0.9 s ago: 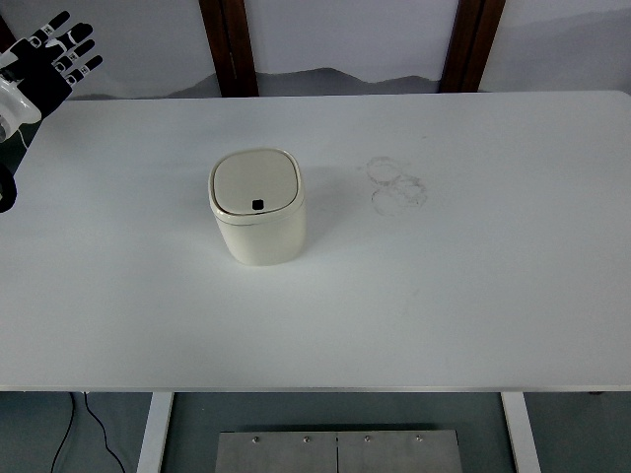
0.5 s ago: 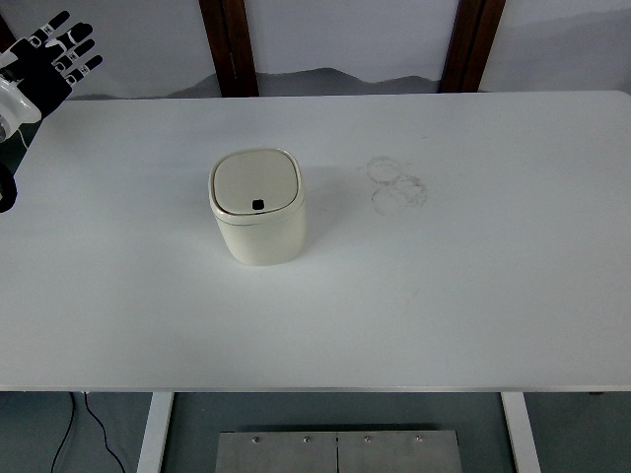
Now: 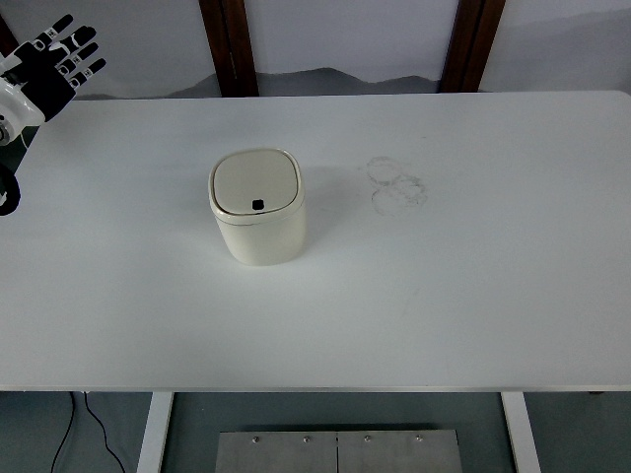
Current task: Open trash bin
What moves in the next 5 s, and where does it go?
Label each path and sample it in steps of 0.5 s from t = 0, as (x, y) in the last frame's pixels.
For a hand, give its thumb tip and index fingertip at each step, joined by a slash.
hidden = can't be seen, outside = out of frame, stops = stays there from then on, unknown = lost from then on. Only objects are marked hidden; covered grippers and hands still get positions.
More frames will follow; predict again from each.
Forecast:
black and white robot hand: (94, 31)/(71, 17) (91, 33)/(67, 19) (94, 33)/(67, 21) (120, 24)/(92, 12) (185, 38)/(159, 16) (263, 102)/(243, 64) (316, 138)/(304, 83) (301, 202)/(293, 144) (301, 212)/(293, 155) (299, 220)/(291, 164) (298, 222)/(289, 166)

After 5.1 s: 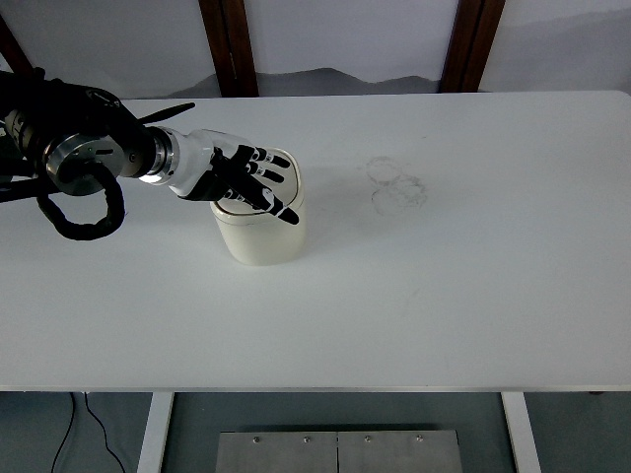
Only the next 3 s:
small cream trash bin: (257, 206) (257, 203) (255, 191) stops
black and white robot hand: (298, 222)/(289, 166) (305, 190)/(296, 129) (298, 118)/(287, 53) outside outside outside (104, 1)/(79, 0)

